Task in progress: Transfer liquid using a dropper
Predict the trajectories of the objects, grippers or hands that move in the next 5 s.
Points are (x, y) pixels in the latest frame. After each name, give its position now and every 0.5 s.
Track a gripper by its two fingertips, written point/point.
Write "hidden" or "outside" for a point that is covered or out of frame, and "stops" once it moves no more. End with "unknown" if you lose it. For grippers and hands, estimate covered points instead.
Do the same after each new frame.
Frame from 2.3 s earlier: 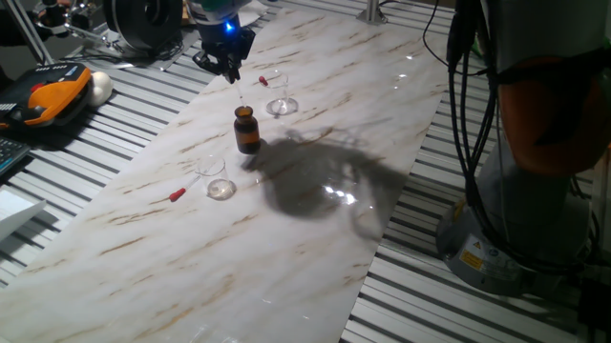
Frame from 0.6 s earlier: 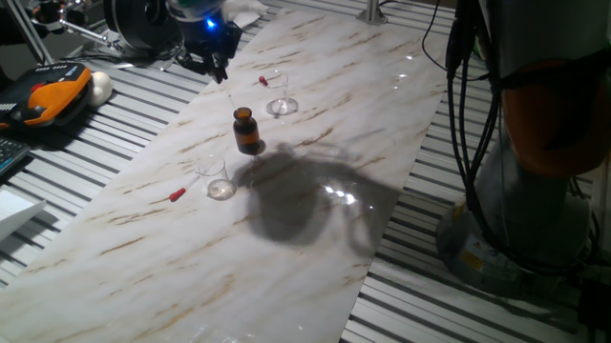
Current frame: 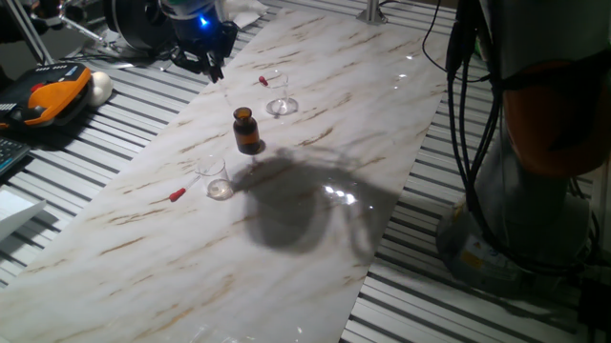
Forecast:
glass dropper with red bulb: (221, 87) (221, 87) (214, 94) (206, 100) (200, 106) (198, 127) (199, 141) (202, 147) (204, 153) (207, 158) (208, 161)
gripper: (214, 78)/(218, 76) (214, 79)/(218, 76) (214, 79)/(218, 76) (202, 86)/(206, 84) (188, 103)/(192, 100) (188, 121)/(192, 119) (190, 132)/(194, 130) (193, 138)/(197, 135) (196, 143)/(200, 141) (199, 150)/(203, 147) (200, 152)/(204, 150)

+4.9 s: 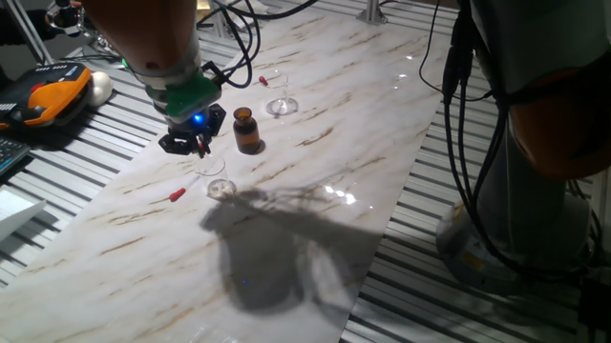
glass dropper with red bulb: (208, 161) (208, 161) (208, 161) (209, 163) (210, 165) (210, 167) (210, 167) (210, 168) (211, 174) (212, 180) (212, 180)

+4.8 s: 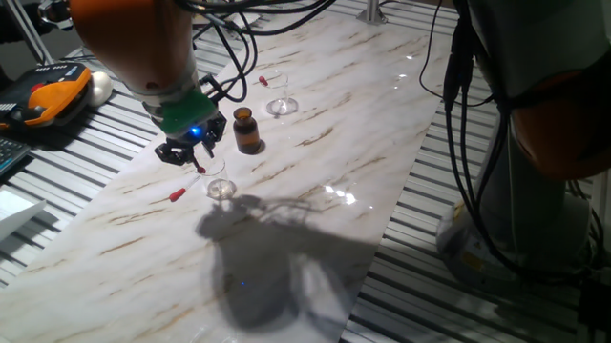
gripper: (196, 161)/(208, 153) (190, 159)/(203, 152) (186, 160)/(199, 152) (189, 166)/(202, 158) (190, 168)/(203, 160) (191, 170)/(203, 161) (192, 170)/(202, 163) stops

